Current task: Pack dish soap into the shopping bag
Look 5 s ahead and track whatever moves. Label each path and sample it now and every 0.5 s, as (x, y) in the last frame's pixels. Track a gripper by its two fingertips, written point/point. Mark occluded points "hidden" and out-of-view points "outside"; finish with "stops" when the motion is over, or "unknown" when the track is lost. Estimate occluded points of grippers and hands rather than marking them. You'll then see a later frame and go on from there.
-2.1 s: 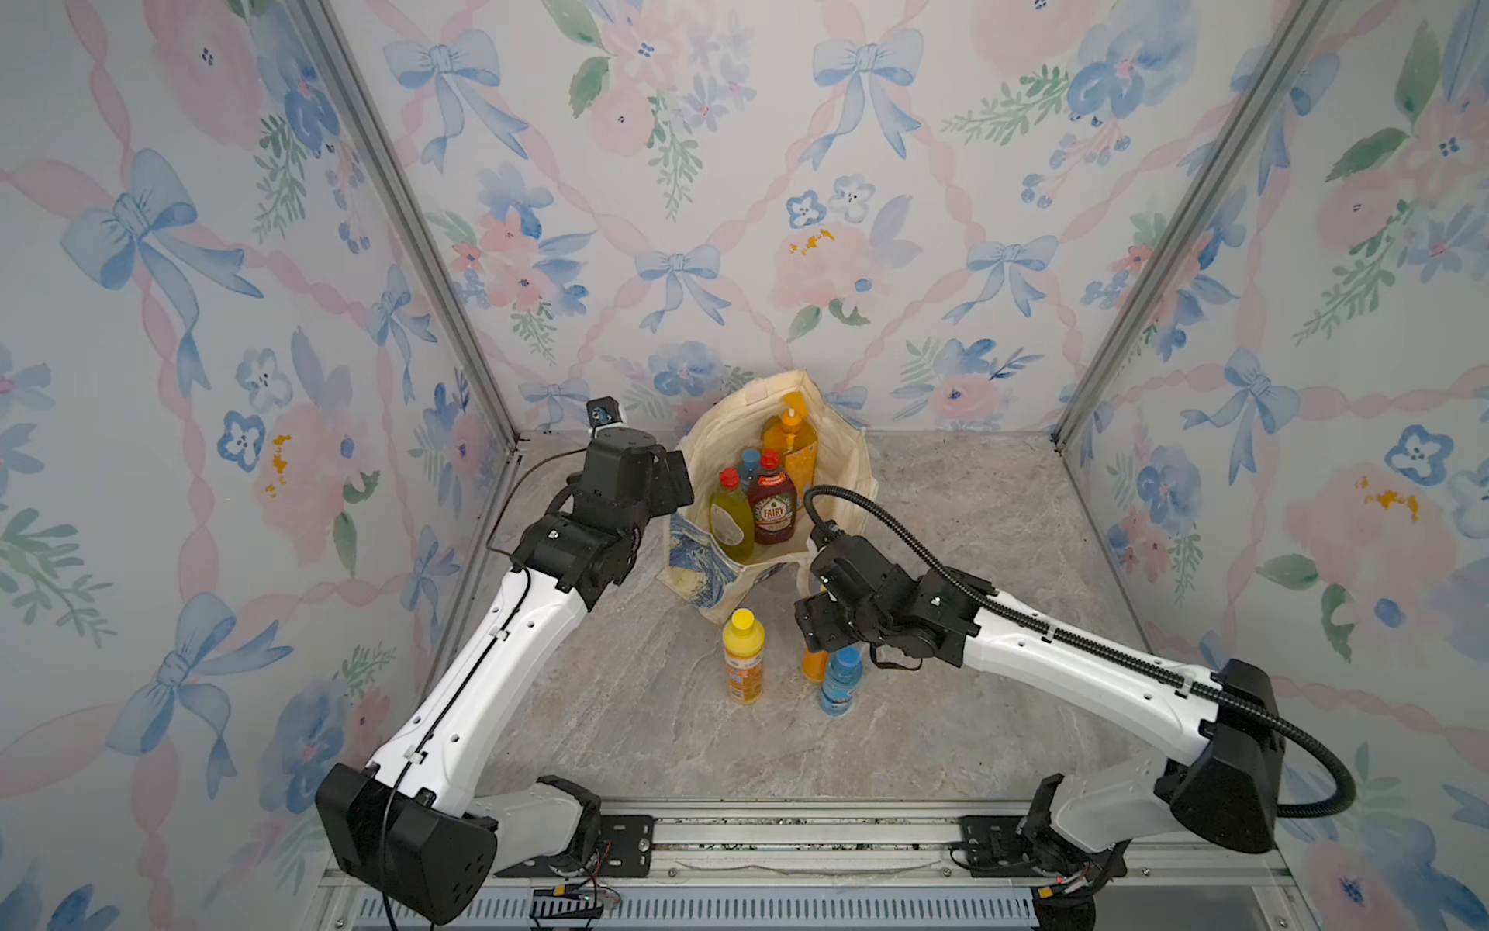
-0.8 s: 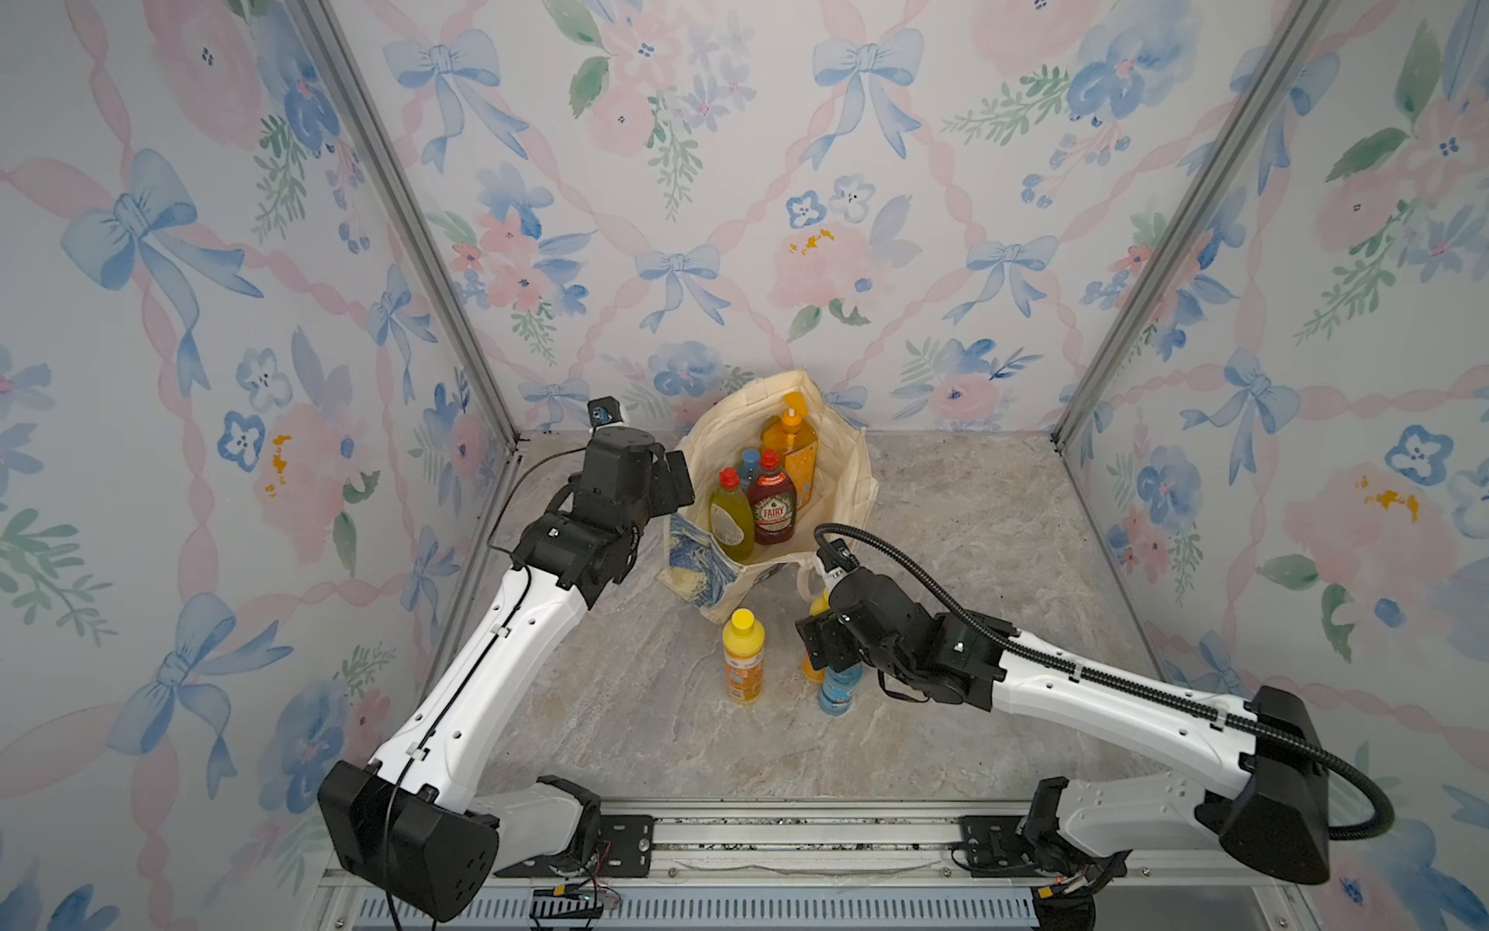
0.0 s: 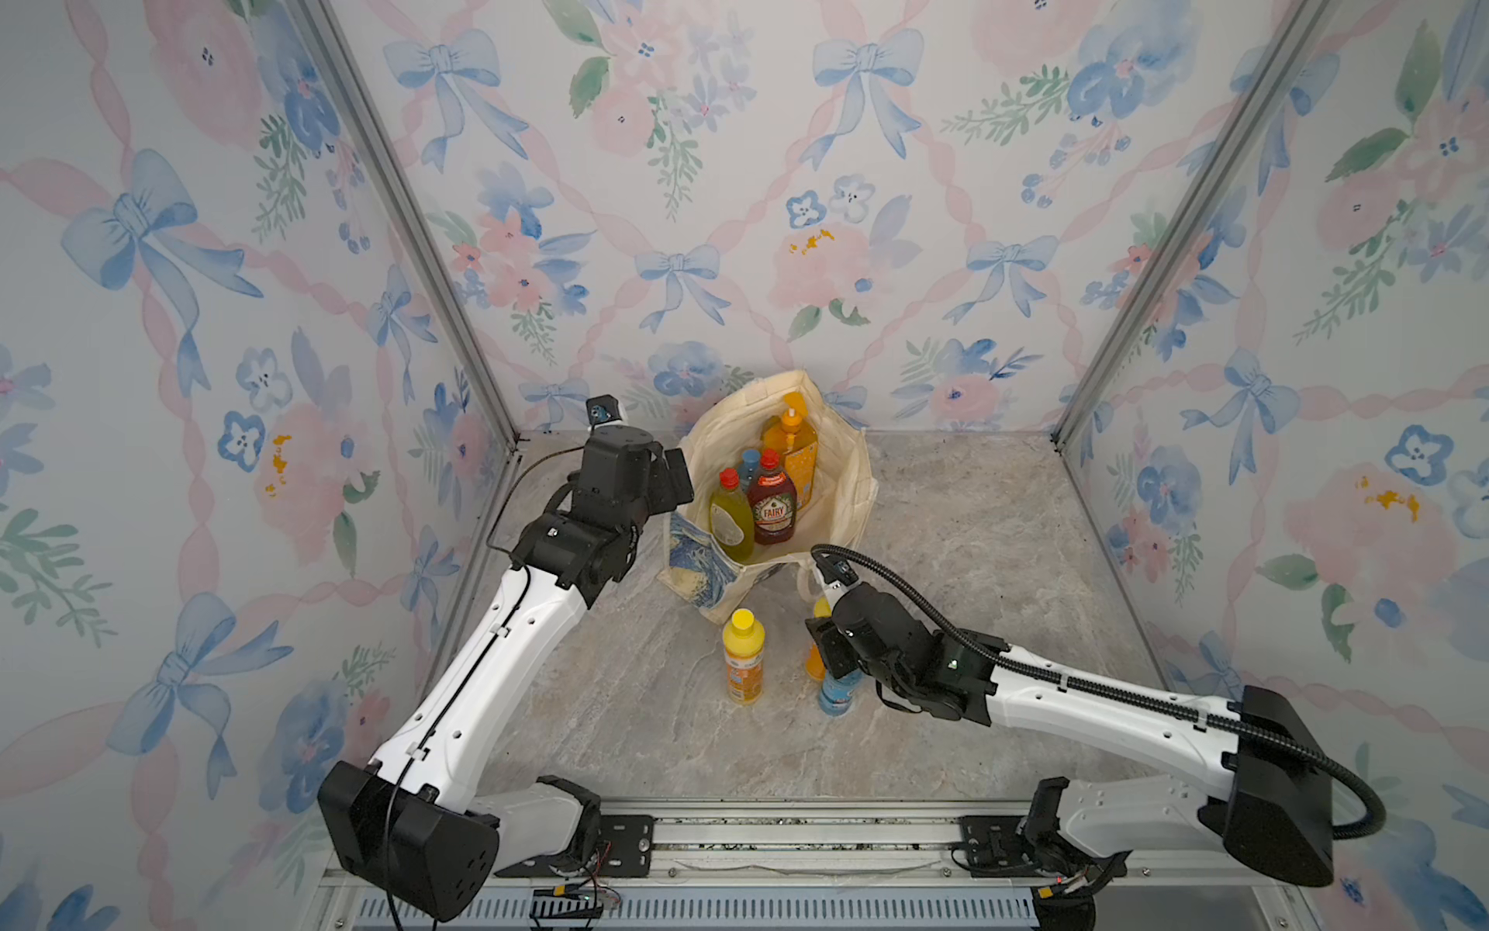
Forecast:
orange dish soap bottle with yellow cap: (821, 638) (841, 615) (901, 541) (906, 452) (791, 456) (758, 478) (754, 501) stops
robot's left gripper: (610, 474)/(676, 459) (610, 465)/(677, 451) (612, 466)/(679, 452) (613, 466)/(679, 453) (617, 467)/(683, 458) (643, 475)/(688, 471) (671, 476)/(673, 475) stops
robot's right gripper: (809, 623)/(838, 607) (820, 606)/(850, 590) (904, 522)/(942, 513) (899, 410)/(940, 397) (771, 437)/(800, 421) (741, 456)/(768, 441) (734, 476)/(759, 462) (736, 492)/(760, 479) stops

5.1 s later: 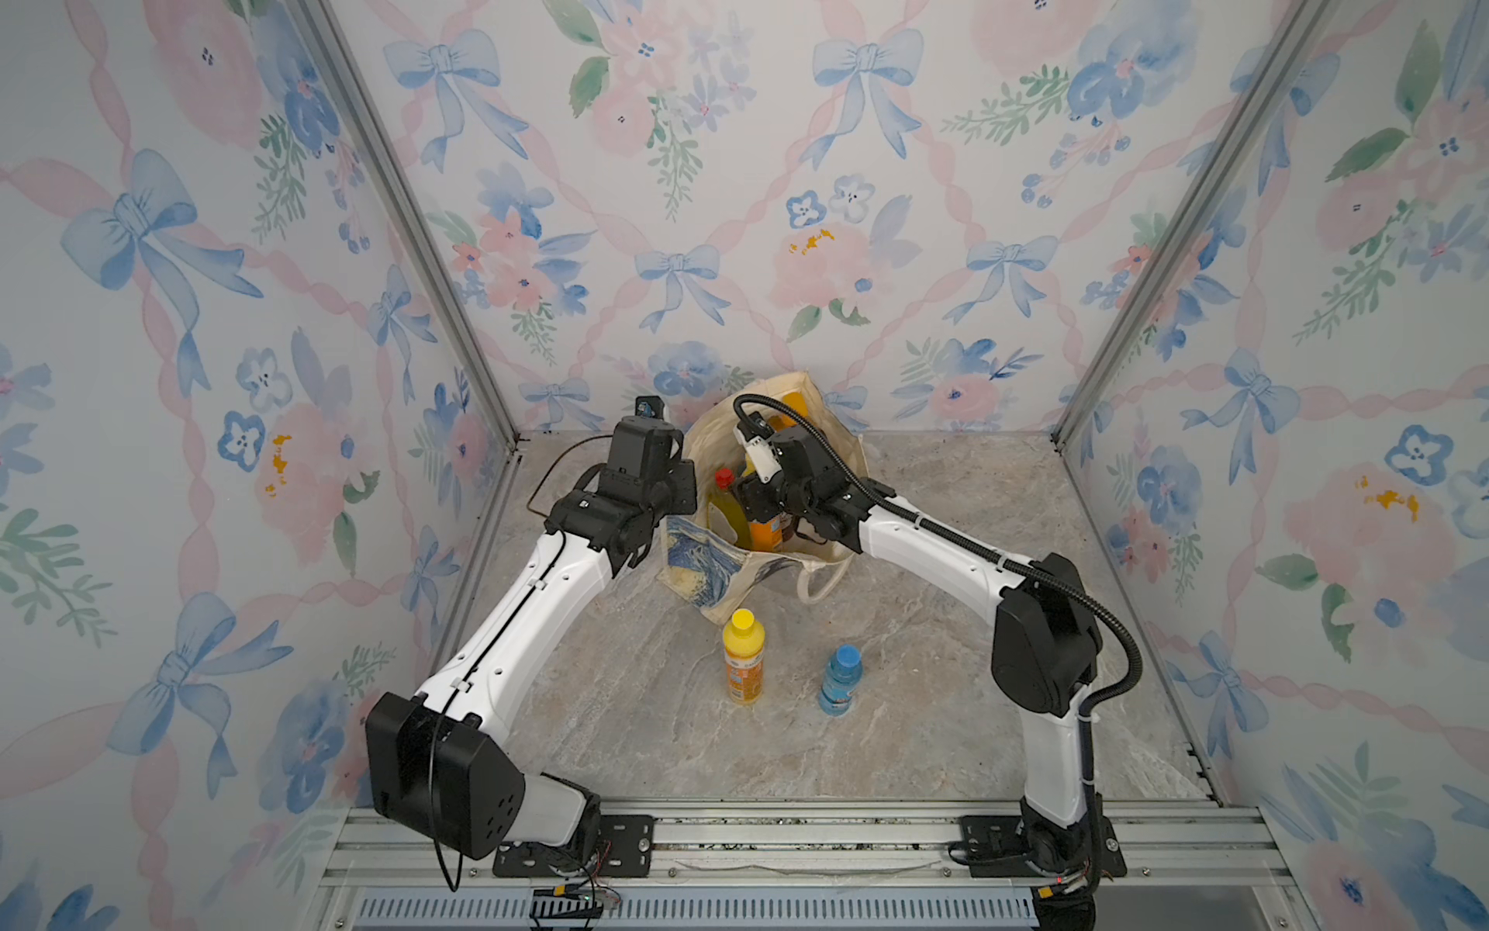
small blue bottle: (840, 680) (840, 680) (840, 680) (840, 680) (839, 681) (838, 681) (839, 658) (825, 514) (751, 484) hidden hidden
robot's right gripper: (729, 489)/(762, 467) (728, 470)/(768, 445) (770, 453)/(820, 429) (821, 615)/(876, 588) (821, 679)/(868, 656) (818, 681)/(856, 664) (833, 671)/(855, 660) (831, 497)/(858, 486) (745, 467)/(767, 454) (719, 509)/(738, 495) (708, 531)/(725, 517)

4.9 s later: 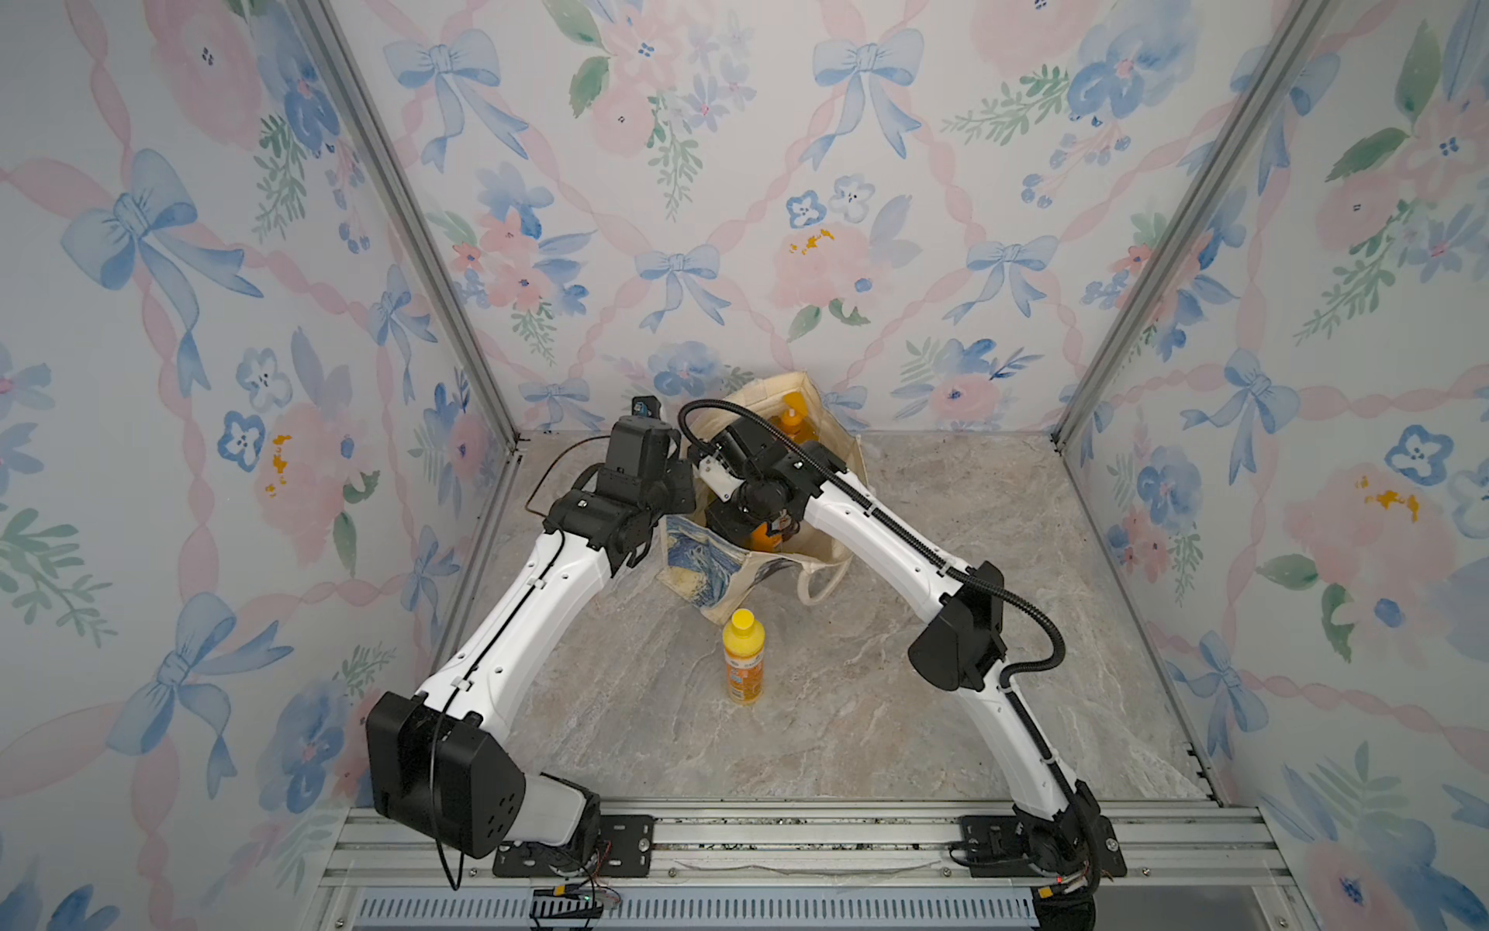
robot's right gripper: (710, 529)/(726, 515) (698, 534)/(714, 520) (692, 541)/(708, 527) (687, 542)/(710, 524) (686, 539)/(712, 518) (688, 529)/(715, 508) (682, 493)/(710, 472) (731, 473)/(768, 446) (734, 620)/(764, 567) (736, 648)/(755, 598) (731, 659)/(745, 614)

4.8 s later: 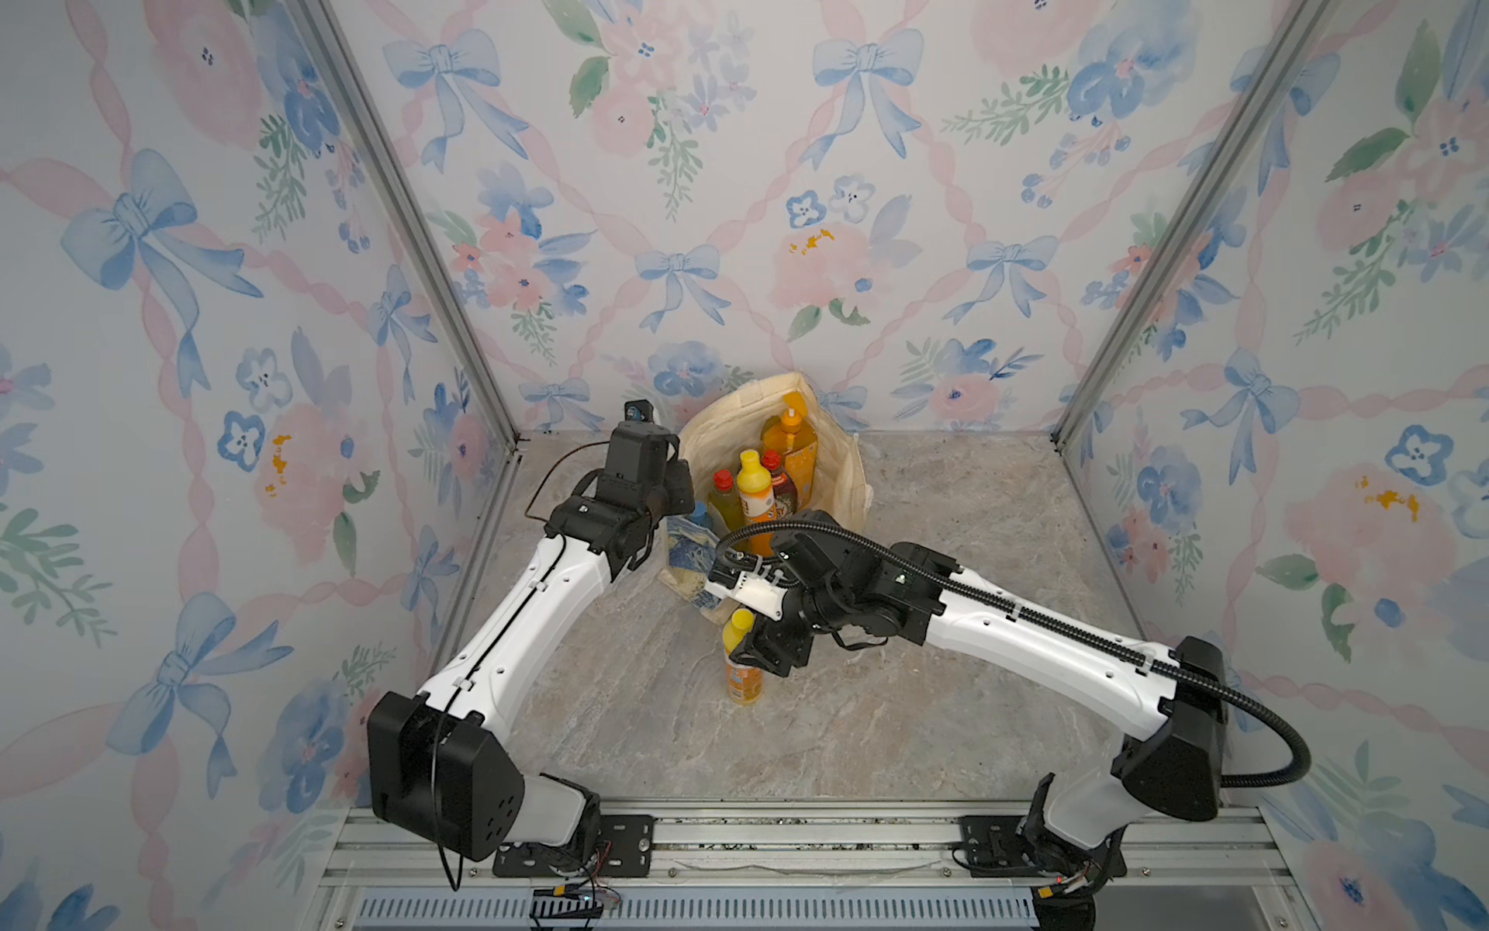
orange dish soap bottle with yellow cap: (744, 656) (738, 654) (735, 659) (734, 656) (733, 654) (738, 651) (749, 628) (781, 531) (791, 489) (767, 501) (743, 514)
robot's right gripper: (734, 656)/(750, 610) (723, 660)/(737, 620) (725, 660)/(738, 622) (716, 644)/(734, 585) (709, 651)/(723, 595) (707, 654)/(714, 617) (724, 639)/(733, 607) (766, 503)/(790, 473) (765, 461)/(790, 439) (730, 507)/(747, 484) (713, 516)/(730, 495)

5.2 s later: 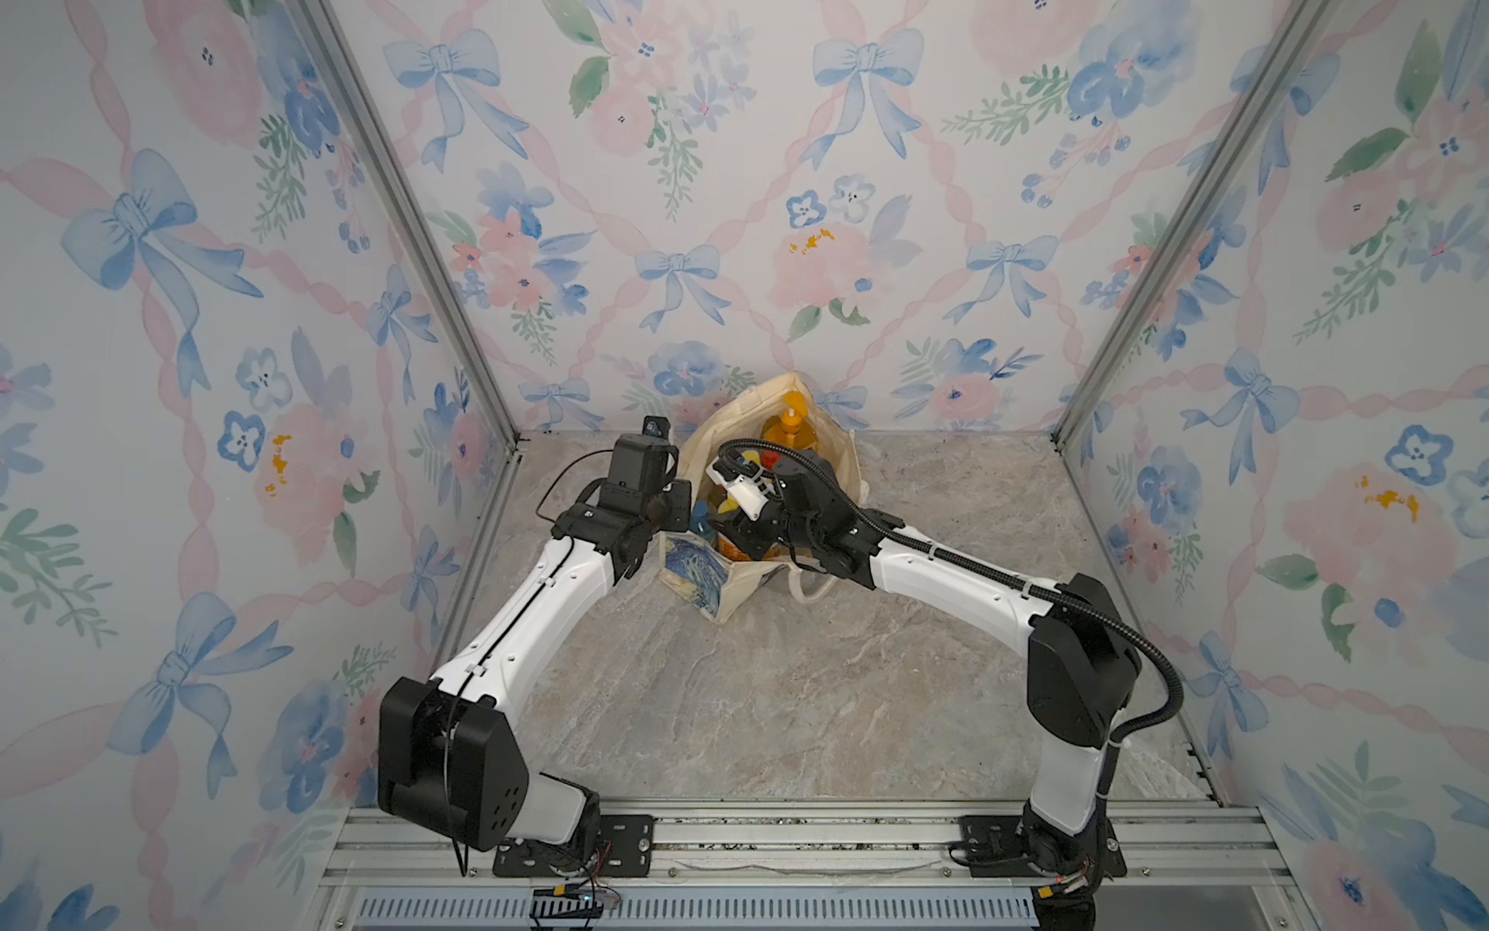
robot's left gripper: (668, 492)/(670, 492) (668, 488)/(670, 488) (669, 485)/(671, 485) (669, 481)/(671, 481) (669, 481)/(670, 481) (669, 481)/(671, 481) (670, 480)/(672, 481) (663, 476)/(678, 478) (646, 466)/(684, 468) (612, 436)/(675, 429) (543, 470)/(602, 442)
robot's right gripper: (711, 518)/(727, 498) (707, 516)/(723, 497) (699, 521)/(715, 502) (697, 514)/(713, 496) (691, 511)/(707, 493) (691, 510)/(707, 493) (688, 510)/(711, 487) (686, 494)/(716, 464) (694, 472)/(731, 438) (749, 398)/(799, 373) (937, 413)/(1010, 413)

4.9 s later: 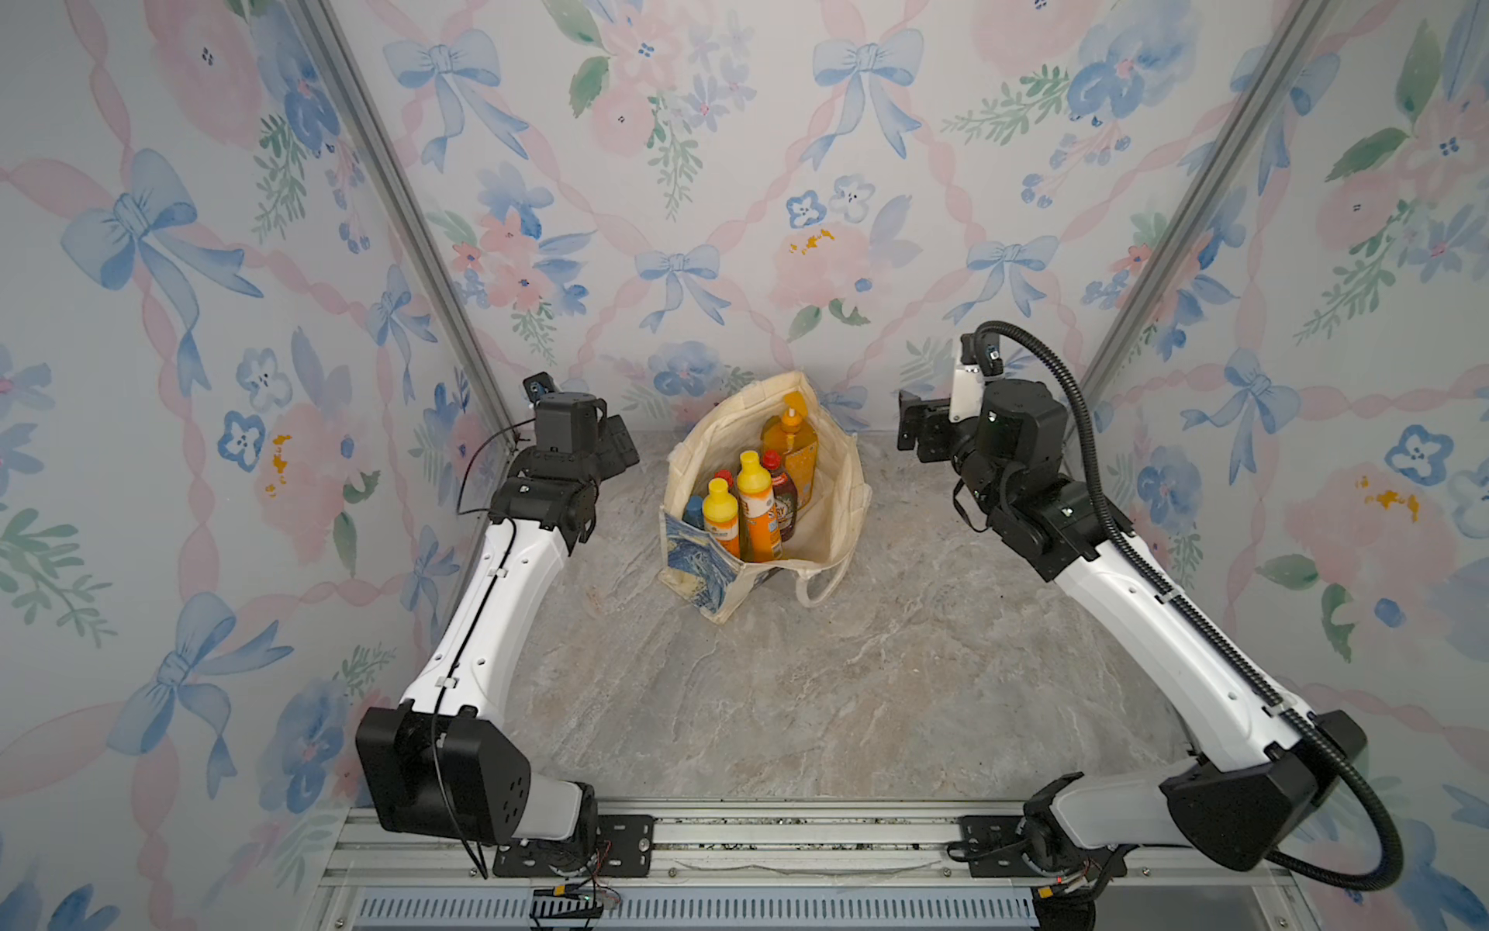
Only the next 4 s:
robot's left gripper: (555, 456)/(615, 430) (522, 535)/(575, 500) (551, 560)/(608, 542) (561, 573)/(619, 565) stops
robot's right gripper: (898, 393)/(967, 385) (995, 519)/(1063, 532) (1002, 570)/(1066, 586) (989, 565)/(1050, 579) (970, 562)/(1029, 569) (962, 555)/(1018, 558) (976, 557)/(1034, 566) stops

